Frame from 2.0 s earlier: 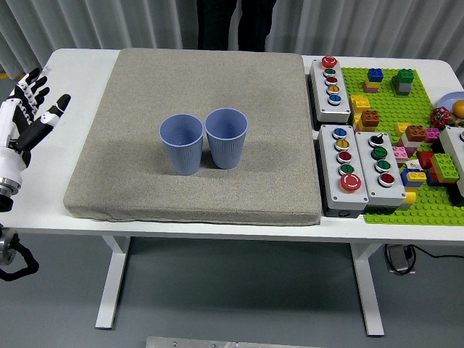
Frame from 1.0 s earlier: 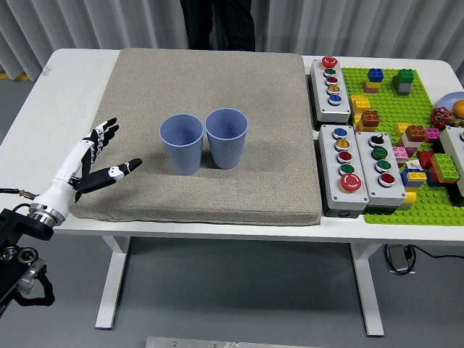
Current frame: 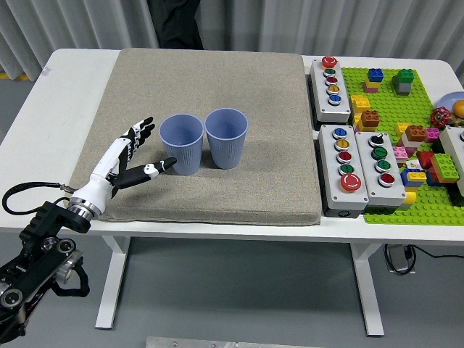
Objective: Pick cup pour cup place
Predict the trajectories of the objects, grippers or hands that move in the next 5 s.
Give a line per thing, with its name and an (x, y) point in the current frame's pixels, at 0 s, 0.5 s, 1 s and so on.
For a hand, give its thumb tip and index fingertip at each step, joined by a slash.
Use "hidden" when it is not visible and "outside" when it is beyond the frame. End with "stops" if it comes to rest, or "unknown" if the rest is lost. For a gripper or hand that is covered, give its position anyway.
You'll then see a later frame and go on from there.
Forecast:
white and black robot hand: (175, 160)/(152, 119) (184, 159)/(161, 119) (186, 159)/(164, 120) (189, 160)/(167, 122) (192, 158)/(170, 121) (194, 157)/(172, 121) (196, 157)/(174, 122) (198, 157)/(176, 125) (199, 158)/(177, 127) stops

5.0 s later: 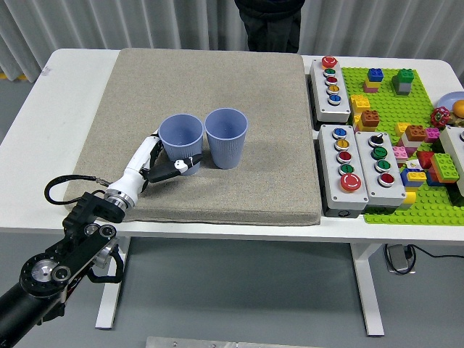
blue plastic cup: (183, 143) (183, 143) (184, 142) (183, 142) (185, 143) (185, 145) (180, 143) (176, 137) (170, 113) (177, 98) (185, 90)
white and black robot hand: (201, 157)/(180, 128) (202, 157)/(182, 131) (205, 154)/(185, 130) (204, 152)/(184, 128) (206, 150)/(187, 128) (206, 151)/(187, 129) (201, 147)/(181, 126) (198, 141)/(177, 120) (194, 121)/(171, 94) (199, 113)/(178, 78) (205, 113)/(188, 70)

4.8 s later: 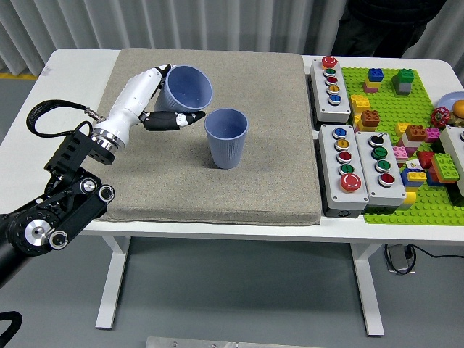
blue plastic cup: (183, 93) (188, 86) (192, 83) (194, 86) (196, 85) (197, 81) (200, 82) (203, 85) (203, 89) stops
white and black robot hand: (204, 114)/(184, 73) (206, 111)/(195, 64) (209, 109)/(202, 60) (210, 112)/(206, 62) (210, 110)/(208, 60) (210, 106)/(209, 56) (210, 106)/(213, 56) (210, 109)/(216, 59) (209, 112)/(216, 64) stops

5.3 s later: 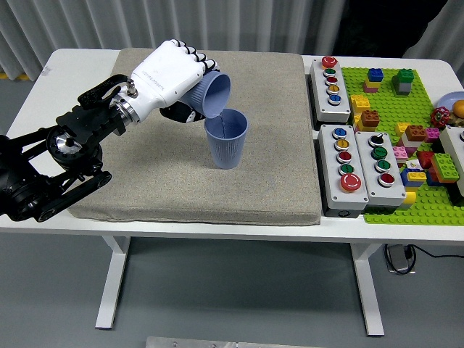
blue plastic cup: (204, 93) (204, 93) (201, 89) (184, 80) (146, 70) (153, 110) (168, 141) (177, 149) (187, 152) (192, 157) (193, 158)
white and black robot hand: (208, 115)/(218, 69) (208, 116)/(219, 69) (207, 112)/(214, 64) (197, 100)/(192, 56) (172, 78)/(144, 50) (180, 117)/(151, 92) (192, 146)/(165, 123) (202, 153)/(175, 131) (211, 157)/(185, 134) (215, 164)/(191, 139) (216, 165)/(191, 139)

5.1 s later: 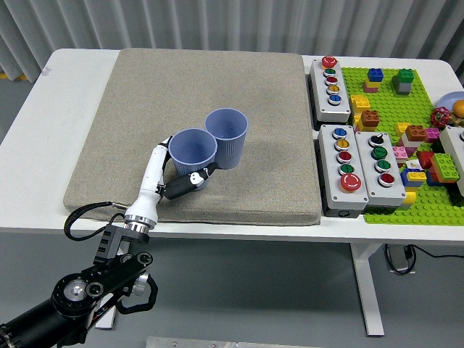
white and black robot hand: (216, 165)/(191, 139) (215, 163)/(191, 138) (216, 164)/(191, 138) (220, 170)/(192, 136) (218, 168)/(191, 128) (219, 169)/(192, 126) (210, 170)/(182, 123) (202, 174)/(174, 124) (185, 171)/(155, 120) (117, 109)/(82, 68) (45, 29)/(4, 2)

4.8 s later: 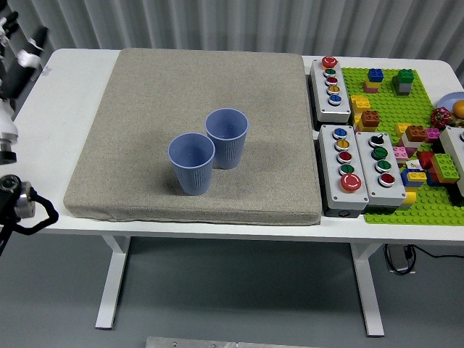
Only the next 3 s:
robot's left hand: (22, 9) outside outside outside outside outside outside

